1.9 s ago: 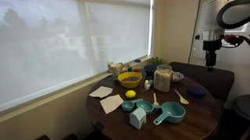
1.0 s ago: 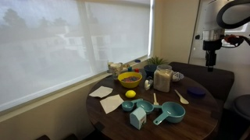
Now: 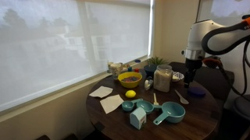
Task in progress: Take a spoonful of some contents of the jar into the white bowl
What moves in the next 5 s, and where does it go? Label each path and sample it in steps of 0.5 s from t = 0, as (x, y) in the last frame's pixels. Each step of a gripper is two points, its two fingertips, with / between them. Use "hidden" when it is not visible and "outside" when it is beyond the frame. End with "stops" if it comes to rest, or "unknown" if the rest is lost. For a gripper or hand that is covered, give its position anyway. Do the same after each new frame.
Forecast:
cream plastic spoon: (182, 98) (182, 98) (182, 98) (182, 98) (183, 97) (184, 94) (189, 78) (190, 75) (182, 62) (171, 52) (161, 56)
gripper: (191, 81)/(186, 87) (188, 86)/(181, 91) (188, 90)/(179, 95) (185, 92)/(177, 95) (181, 95)/(178, 96) (180, 93)/(179, 94) (186, 76)/(184, 76) (187, 73)/(185, 73) (180, 60)/(179, 60) (170, 50)/(168, 50) (162, 55)/(160, 55)

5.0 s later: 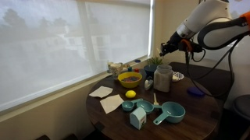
cream plastic spoon: (161, 56) (161, 63) (160, 66) (162, 67) (164, 66) (165, 64) (165, 62) (166, 60) (170, 56) (173, 53) (175, 56)
gripper: (162, 55)/(160, 55) (161, 62)/(159, 62) (160, 65)/(159, 65) (163, 67)/(161, 67) (165, 66)/(163, 66) (166, 65)/(164, 64) (165, 61)/(164, 61) (167, 59)/(165, 59) (168, 54)/(166, 54) (173, 52)/(171, 52) (176, 57)/(175, 56)

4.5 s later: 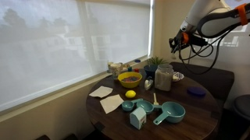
cream plastic spoon: (173, 52) (175, 56) (177, 59) (177, 59) (175, 58) (173, 55) (171, 54) (173, 54) (175, 57) (177, 60) (179, 63)
gripper: (173, 53)/(172, 52) (176, 57)/(175, 57) (176, 59)/(175, 59) (177, 57)/(176, 57) (176, 57)/(174, 57) (173, 54)/(171, 54) (171, 52)/(170, 52) (172, 54)/(171, 54) (177, 58)/(175, 57) (177, 61)/(175, 61) (179, 63)/(177, 63)

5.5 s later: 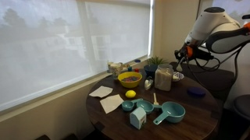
cream plastic spoon: (180, 64) (178, 69) (183, 76) (185, 85) (186, 88) (187, 98) (187, 101) stops
gripper: (180, 64)/(178, 63) (179, 66)/(178, 65) (183, 75)/(181, 75) (185, 84)/(183, 84) (184, 87)/(182, 87) (186, 98)/(184, 98) (187, 97)/(180, 97) (190, 84)/(176, 86) (198, 69)/(184, 72) (206, 56)/(193, 59) (207, 51)/(195, 54)

